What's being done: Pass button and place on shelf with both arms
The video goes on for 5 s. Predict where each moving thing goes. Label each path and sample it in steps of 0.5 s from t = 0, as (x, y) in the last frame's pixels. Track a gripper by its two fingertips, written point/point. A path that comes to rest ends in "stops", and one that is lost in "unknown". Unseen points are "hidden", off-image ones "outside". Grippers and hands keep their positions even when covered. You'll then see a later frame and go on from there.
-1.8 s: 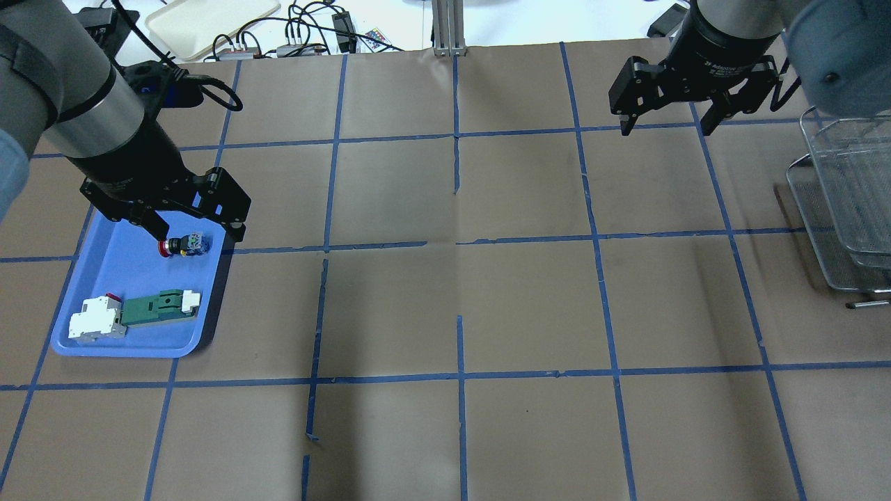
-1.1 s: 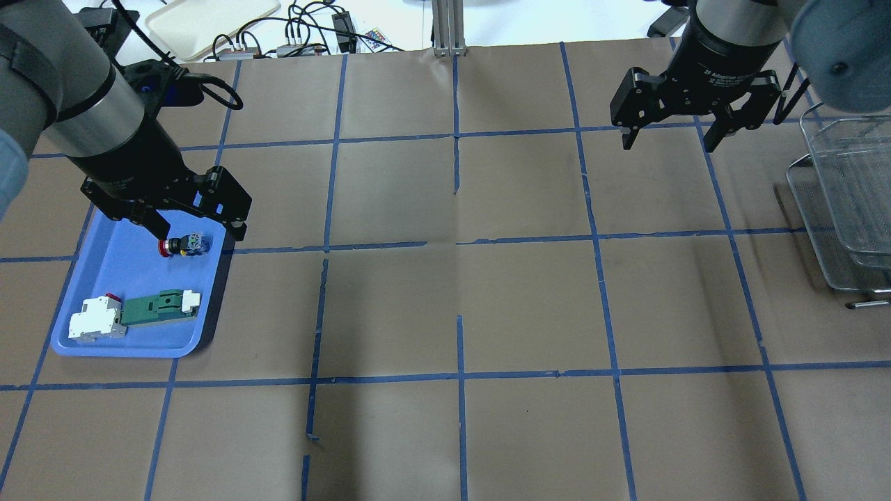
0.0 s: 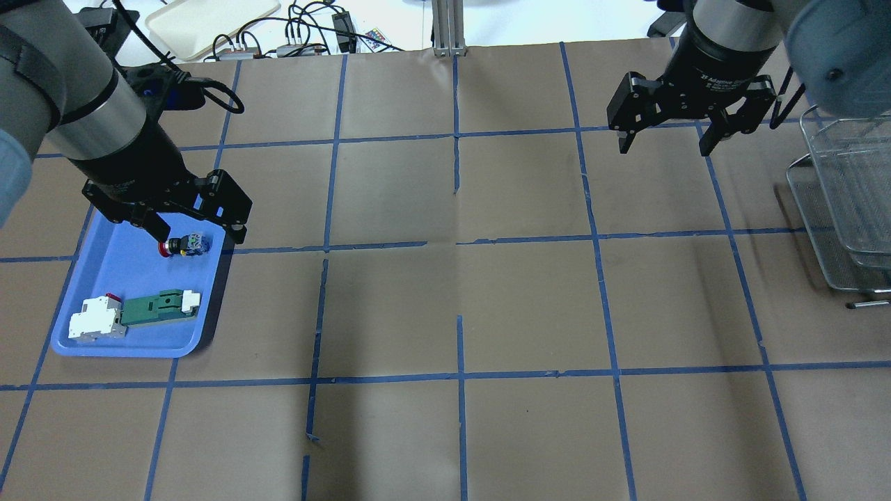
robot's left gripper: (170, 238)/(241, 238) (163, 233)/(233, 229) (89, 220)/(157, 202) (45, 213)/(103, 181) (60, 226)/(96, 181) (91, 242)/(113, 194) (115, 253)/(133, 207) (143, 253)/(149, 210) (163, 260)/(166, 219) (162, 262)/(165, 221) (158, 269)/(163, 227)

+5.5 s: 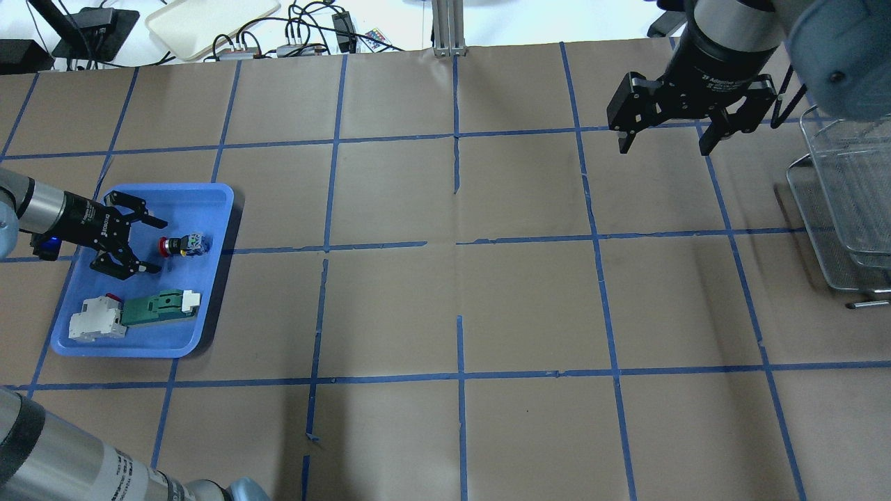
red-capped push button: (182, 246) (182, 246) (182, 245) (185, 238) (208, 209) (297, 180) (391, 171) (465, 176) (502, 173) (527, 170) (549, 168)
robot's left gripper: (159, 269)/(164, 228) (161, 269)/(167, 230) (168, 261)/(170, 242) (167, 255)/(170, 236) (187, 222)/(192, 202) (268, 191)/(273, 169) (374, 188)/(378, 164) (445, 197)/(447, 173) (483, 195)/(482, 170) (509, 190)/(506, 165) (523, 191)/(520, 165)
robot's right gripper: (626, 148)/(701, 149) (626, 148)/(701, 150) (628, 144)/(703, 145) (627, 140)/(702, 141) (626, 140)/(701, 141) (625, 140)/(700, 139) (614, 142)/(682, 129) (594, 151)/(638, 111) (593, 173)/(602, 115) (600, 193)/(584, 130) (595, 198)/(579, 139)

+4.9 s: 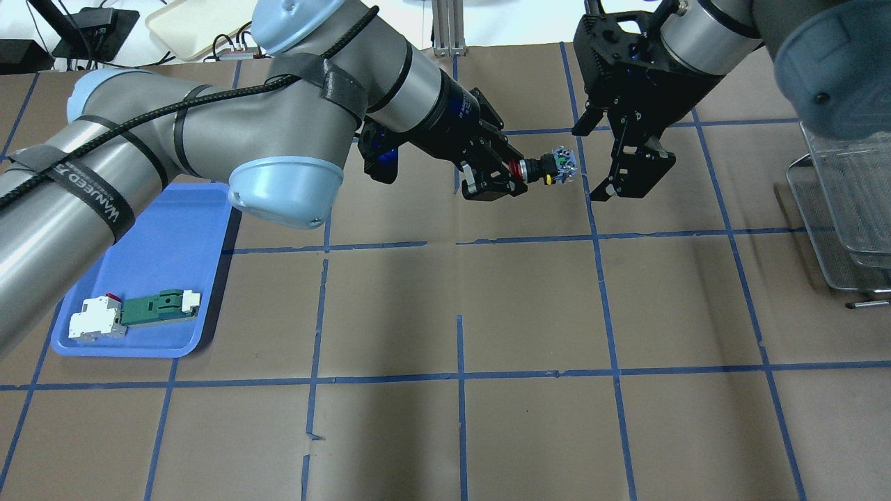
red-capped push button: (547, 167) (555, 167) (558, 163) (560, 161) (560, 160) (560, 158) (563, 157) (567, 156) (666, 139) (807, 131) (879, 161)
robot's left gripper: (522, 191)/(518, 165) (529, 193)/(525, 167) (533, 186)/(529, 160) (534, 186)/(530, 160) (534, 186)/(531, 159) (536, 185)/(532, 157) (542, 193)/(533, 146) (480, 177)/(477, 122) (329, 178)/(357, 125) (214, 186)/(274, 155) (164, 202)/(237, 179)
robot's right gripper: (595, 198)/(579, 138) (590, 204)/(575, 145) (577, 205)/(564, 147) (572, 201)/(560, 148) (565, 182)/(559, 156) (565, 180)/(559, 153) (565, 180)/(560, 153) (575, 177)/(570, 151) (666, 155)/(661, 130) (818, 145)/(811, 118) outside

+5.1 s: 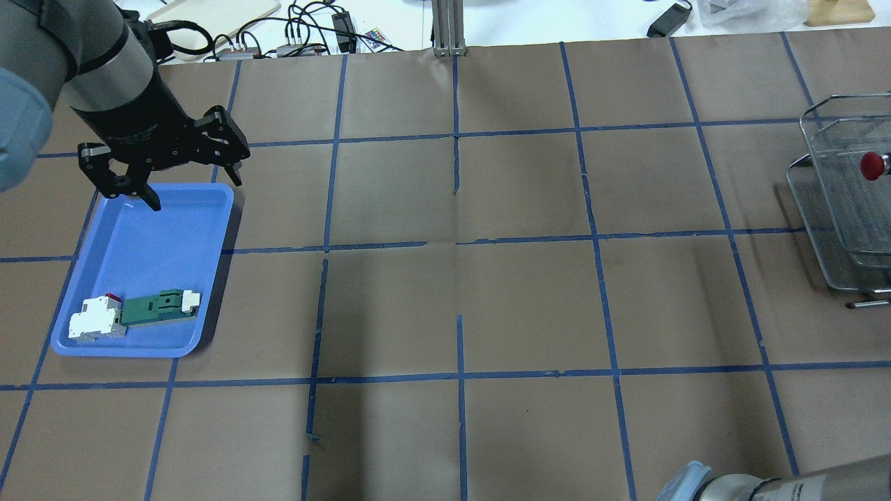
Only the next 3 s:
robot's left gripper: (163, 204)/(236, 182) (156, 217)/(231, 204) (144, 226)/(218, 225) (144, 233)/(217, 233) (159, 238)/(232, 239) stops
robot's right gripper: outside outside outside (749, 162)/(757, 104) (617, 162)/(652, 113) (616, 123)/(678, 98) (612, 120)/(685, 106)

